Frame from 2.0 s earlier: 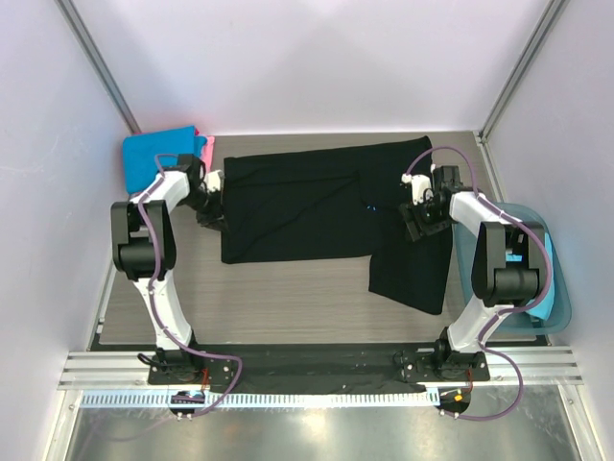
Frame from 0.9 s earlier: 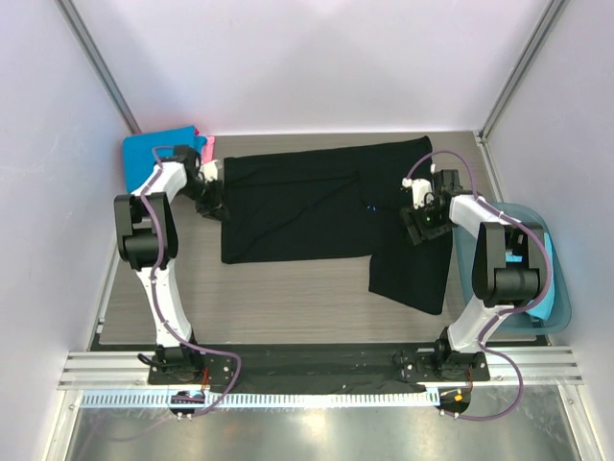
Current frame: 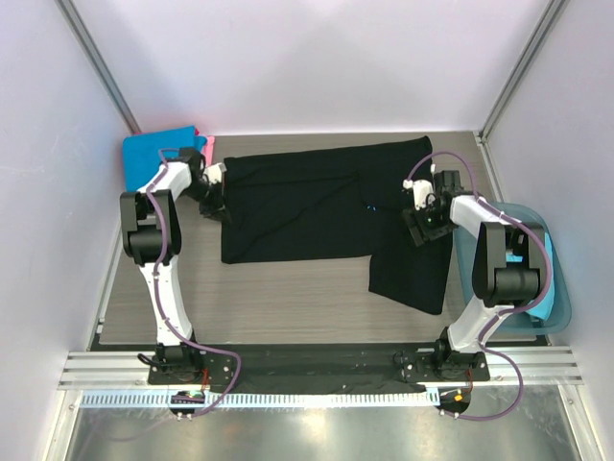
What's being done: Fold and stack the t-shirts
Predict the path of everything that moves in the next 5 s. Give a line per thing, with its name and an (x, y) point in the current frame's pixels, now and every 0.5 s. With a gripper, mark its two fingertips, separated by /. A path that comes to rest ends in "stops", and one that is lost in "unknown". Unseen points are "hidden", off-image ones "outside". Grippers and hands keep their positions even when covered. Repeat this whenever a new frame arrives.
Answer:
robot's left gripper: (232, 222)/(232, 222) (226, 206)/(226, 206) (213, 212)/(221, 212) (219, 228)/(229, 232) (220, 230)/(230, 234) (218, 238)/(227, 242) (204, 252)/(214, 257) (207, 252)/(218, 256) (210, 252)/(220, 256) (210, 254)/(221, 258) (207, 265)/(218, 265)
robot's right gripper: (413, 244)/(430, 237) (415, 246)/(433, 238) (419, 244)/(437, 235) (428, 288)/(436, 270) (441, 324)/(439, 302) (441, 324)/(440, 305) (444, 280)/(444, 280) (442, 316)/(442, 302) (440, 318)/(439, 304) (438, 311)/(438, 309) (432, 268)/(432, 268)

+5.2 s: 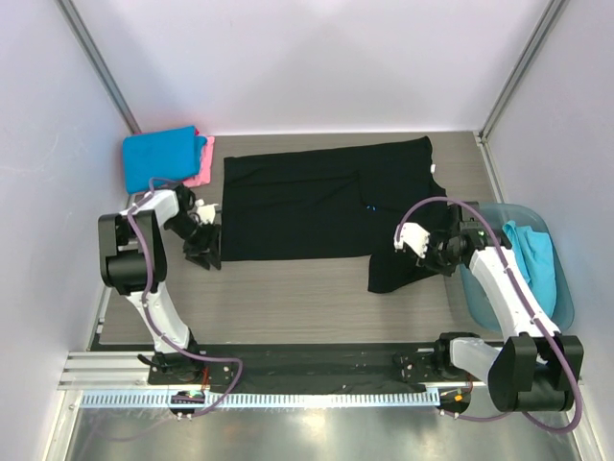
black t-shirt: (345, 209) (345, 209) (345, 209) (341, 200) (339, 189) (339, 182) (339, 182) (339, 182) (338, 183) (332, 191) (317, 211)
robot's left gripper: (211, 268)/(220, 267) (219, 262)/(226, 261) (226, 260)/(226, 260) (224, 226)/(224, 226) (226, 204)/(226, 204) (224, 184)/(224, 184) (214, 178)/(223, 179) (236, 198)/(244, 207) (231, 212)/(238, 220) (228, 224)/(228, 224) (220, 282)/(220, 282)
robot's right gripper: (428, 266)/(428, 266) (428, 271)/(428, 271) (430, 269)/(430, 269) (436, 221)/(436, 221) (434, 163)/(434, 163) (426, 126)/(426, 126) (425, 120)/(437, 113) (422, 152)/(435, 146) (421, 167)/(434, 161) (423, 169)/(436, 162) (414, 183)/(426, 178)

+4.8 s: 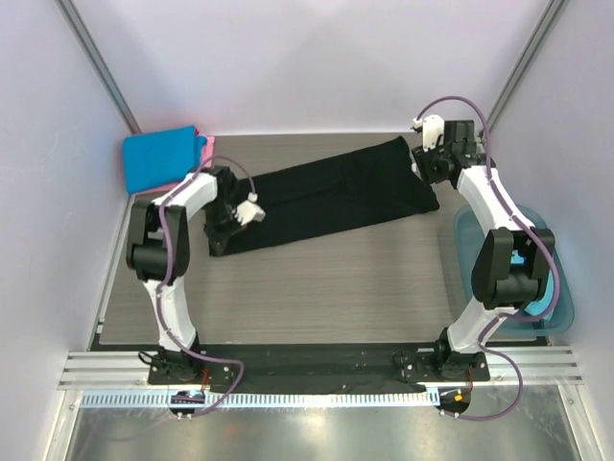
black t-shirt: (326, 199) (311, 222) (310, 229) (311, 230) (314, 235) (320, 240) stops
robot's left gripper: (221, 255)/(221, 255) (233, 303)/(233, 303) (236, 314)/(236, 314) (239, 315)/(239, 315) (285, 336)/(285, 336) (345, 341)/(344, 350) (281, 232)/(289, 238) (248, 268)/(260, 266) (245, 289)/(260, 285) (255, 306)/(264, 304) (271, 314)/(271, 314)
robot's right gripper: (422, 177)/(435, 171) (410, 193)/(421, 188) (411, 189)/(422, 184) (413, 193)/(413, 193) (400, 166)/(400, 166) (371, 146)/(376, 143) (404, 114)/(416, 113) (364, 175)/(375, 175) (352, 187)/(363, 186) (351, 181)/(362, 179) (345, 175)/(355, 173)

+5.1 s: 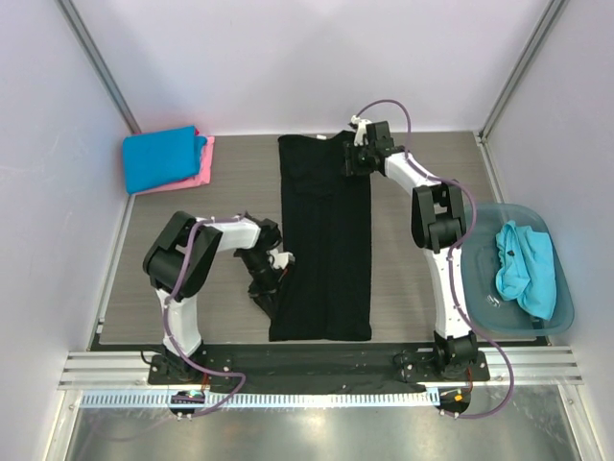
robot's left gripper: (275, 319)/(275, 319) (250, 310)/(273, 312) (247, 308)/(269, 300) (257, 326)/(278, 317) (270, 330)/(284, 323) (275, 329)/(291, 320) (271, 322)/(285, 316) (268, 325)/(277, 321) (262, 298)/(272, 295) (257, 313)/(267, 310) (261, 318)/(269, 314)
robot's right gripper: (341, 174)/(351, 172) (343, 180)/(356, 178) (363, 239)/(376, 242) (371, 306)/(384, 312) (364, 323)/(376, 329) (360, 324)/(368, 329) (363, 324)/(363, 324) (365, 324)/(365, 324) (354, 288)/(360, 288) (332, 323)/(340, 323) (327, 332)/(334, 333)

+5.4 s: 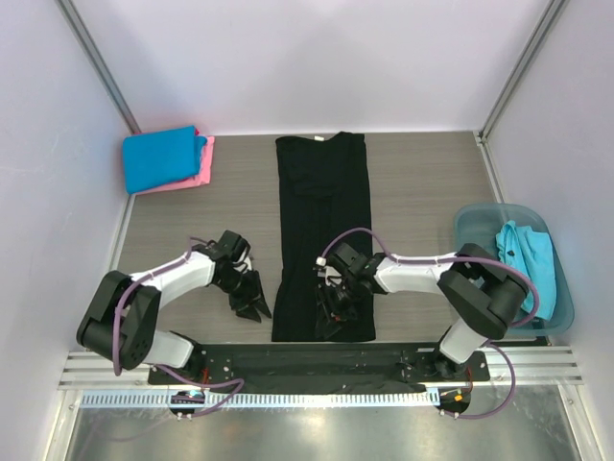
black t-shirt: (324, 240) (324, 240) (325, 240) (327, 242) (327, 242) (327, 242) (327, 242) (327, 242) (327, 241) (326, 217) (325, 205)
robot's left gripper: (262, 319)/(270, 315) (262, 320)/(270, 316) (262, 320)/(269, 316) (259, 318)/(269, 313) (259, 317)/(274, 310) (271, 324)/(283, 319) (276, 331)/(287, 328) (279, 335)/(288, 332) (287, 331)/(287, 331) (294, 271)/(294, 271) (287, 234)/(287, 234)
robot's right gripper: (316, 336)/(324, 337) (315, 337)/(321, 338) (320, 339)/(320, 339) (330, 345)/(336, 345) (339, 301)/(351, 302) (361, 326)/(375, 329) (365, 330)/(379, 334) (369, 330)/(384, 334) (368, 333)/(368, 333) (362, 278)/(362, 278) (359, 232)/(359, 232)

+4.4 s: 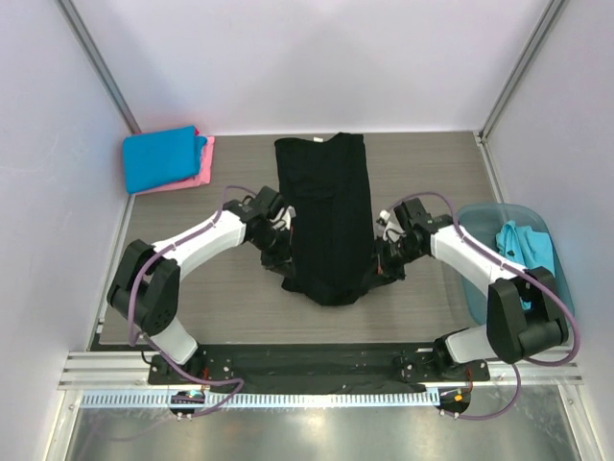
black t-shirt: (326, 219) (325, 206) (326, 200) stops
robot's left gripper: (295, 277)/(295, 277) (288, 238)/(288, 238) (287, 217)/(287, 217) (289, 211)/(289, 211) (275, 206)/(287, 205) (248, 226)/(271, 219) (263, 252)/(279, 236) (283, 249)/(297, 238) (284, 248)/(296, 239) (288, 252)/(292, 249) (292, 253)/(292, 253)
robot's right gripper: (363, 287)/(363, 287) (359, 235)/(359, 235) (360, 211)/(360, 211) (358, 201)/(358, 201) (353, 189)/(360, 192) (379, 207)/(392, 211) (381, 232)/(393, 242) (376, 237)/(386, 249) (369, 237)/(378, 247) (369, 240)/(375, 247) (372, 244)/(372, 244)

